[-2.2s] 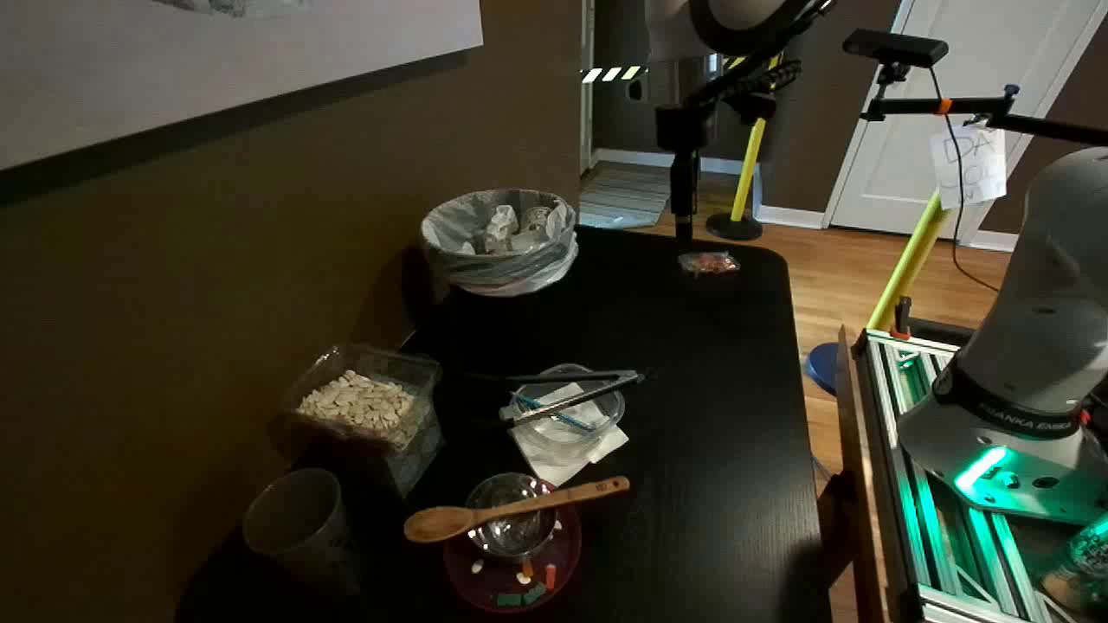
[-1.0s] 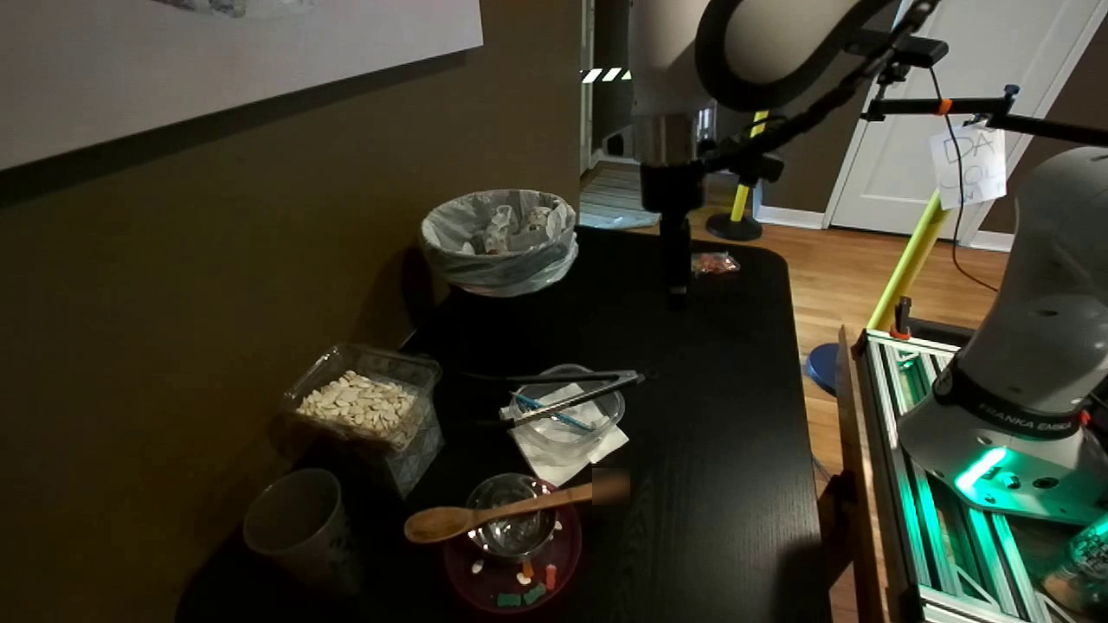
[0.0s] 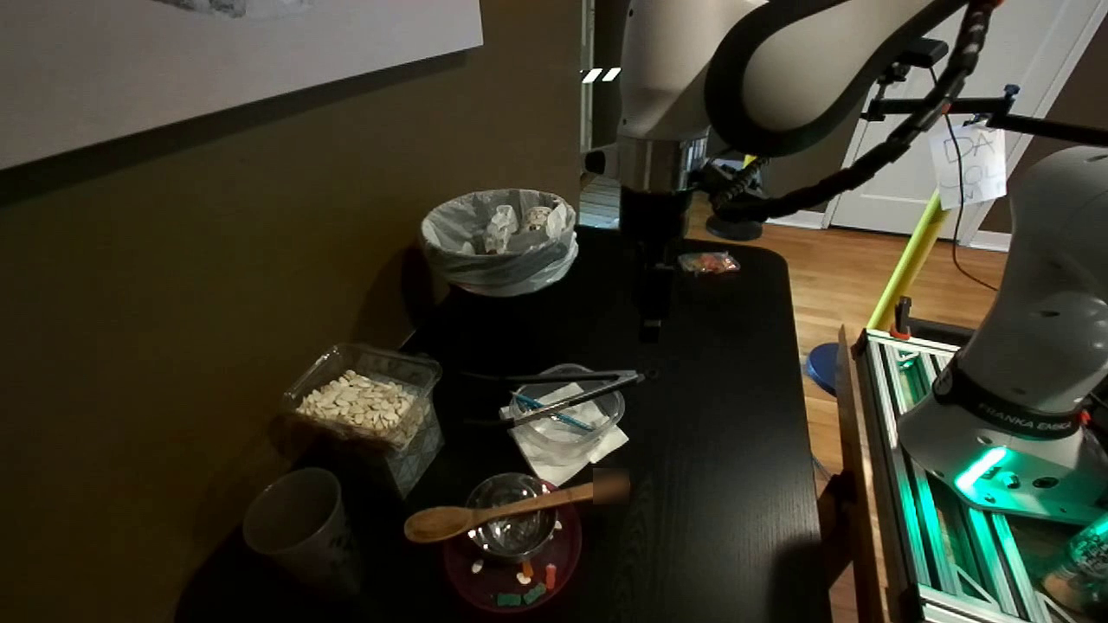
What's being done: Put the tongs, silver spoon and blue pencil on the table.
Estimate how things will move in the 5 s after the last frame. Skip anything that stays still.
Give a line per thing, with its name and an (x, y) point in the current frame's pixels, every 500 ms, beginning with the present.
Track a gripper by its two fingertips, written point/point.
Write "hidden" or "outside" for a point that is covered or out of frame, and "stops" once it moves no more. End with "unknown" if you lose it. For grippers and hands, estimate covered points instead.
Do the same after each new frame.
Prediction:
gripper: (640, 303)/(649, 339) (626, 322)/(635, 361) (626, 323)/(635, 362) (626, 323)/(635, 362) (610, 309)/(613, 348) (601, 314)/(602, 356) (609, 346)/(616, 390) (608, 358)/(617, 401) (589, 372)/(601, 417) (577, 369)/(592, 414) (565, 375)/(579, 420)

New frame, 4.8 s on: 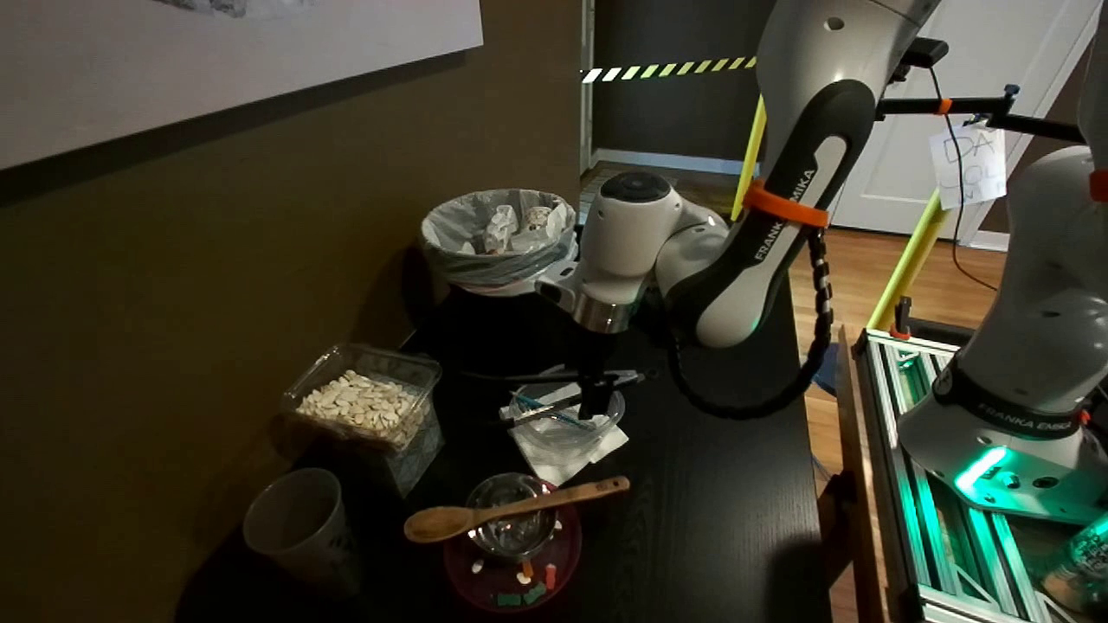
black and silver tongs: (554, 393) (554, 393) (554, 393) (553, 390) (546, 381) (547, 362) (577, 345) (623, 342) (658, 327) (662, 326) (668, 331)
gripper: (570, 371)/(585, 416) (559, 373)/(572, 417) (559, 373)/(572, 415) (561, 381)/(571, 413) (557, 387)/(560, 397) (555, 368)/(557, 378) (587, 357)/(590, 366) (631, 358)/(632, 367) (660, 341)/(658, 349) (667, 338)/(664, 346) (677, 317)/(672, 323)

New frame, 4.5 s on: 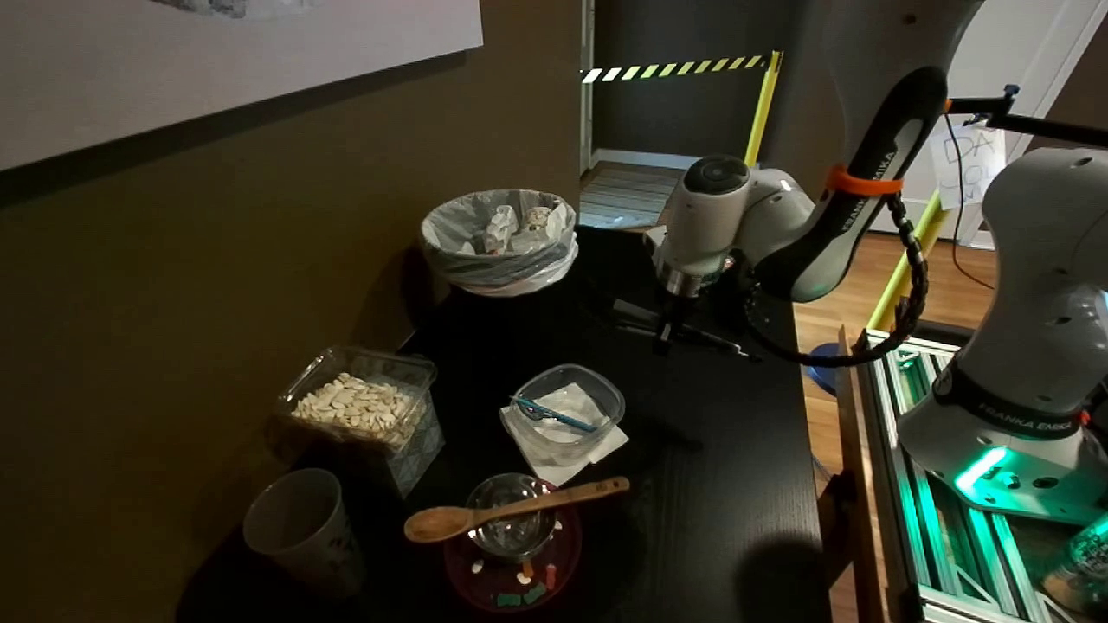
black and silver tongs: (661, 325) (668, 331) (674, 336) (679, 341) (662, 344) stops
gripper: (666, 340)/(663, 347) (676, 317)/(670, 323) (687, 333)/(680, 338) (686, 334)/(672, 344) (668, 315)/(641, 339) (639, 309)/(622, 341) (620, 340)/(623, 381) (601, 350)/(610, 393) (588, 366)/(594, 408) (572, 382)/(573, 420) (564, 400)/(562, 430)

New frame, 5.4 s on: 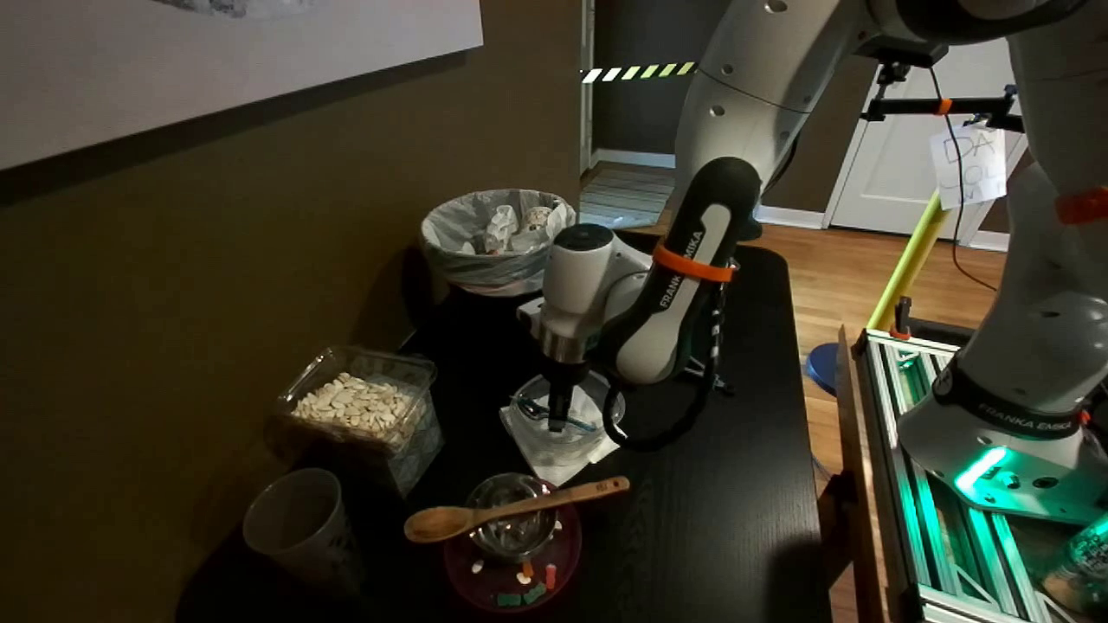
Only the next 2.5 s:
silver spoon: (551, 415) (546, 400) (542, 370) (581, 315) (651, 329) (667, 363)
blue pencil: (556, 414) (555, 400) (550, 370) (588, 312) (660, 327) (676, 363)
gripper: (557, 414)/(556, 429) (553, 408)/(553, 412) (542, 383)/(542, 387) (575, 320)/(575, 324) (654, 335)/(653, 339) (673, 369)/(673, 373)

